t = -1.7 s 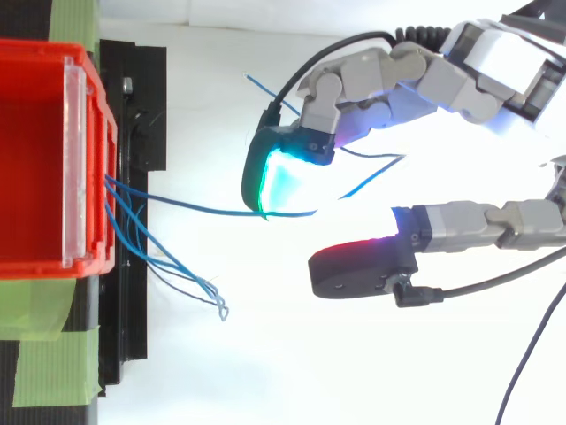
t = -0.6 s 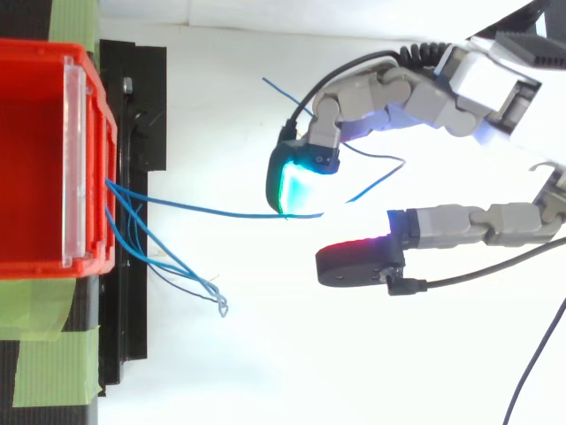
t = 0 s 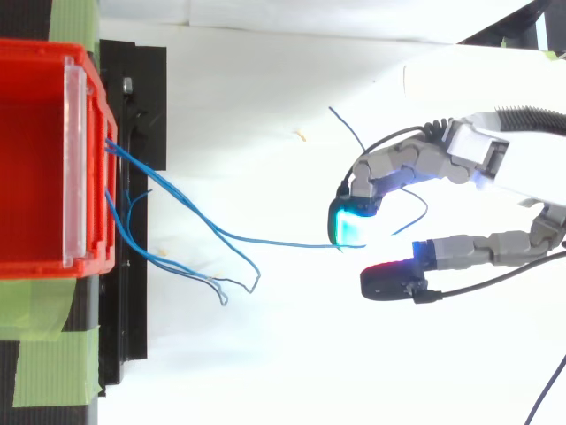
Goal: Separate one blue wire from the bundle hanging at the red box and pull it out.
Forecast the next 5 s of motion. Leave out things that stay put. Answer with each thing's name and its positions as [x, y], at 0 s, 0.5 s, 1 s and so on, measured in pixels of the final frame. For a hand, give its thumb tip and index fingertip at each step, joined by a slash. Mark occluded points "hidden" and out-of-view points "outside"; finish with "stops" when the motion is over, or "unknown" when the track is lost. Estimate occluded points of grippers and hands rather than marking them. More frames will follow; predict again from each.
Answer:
blue wire: [281, 243] [271, 264] [264, 281] stops
robot hand: [363, 264]/[347, 247] [359, 287]/[340, 270] [356, 306]/[334, 289] stops

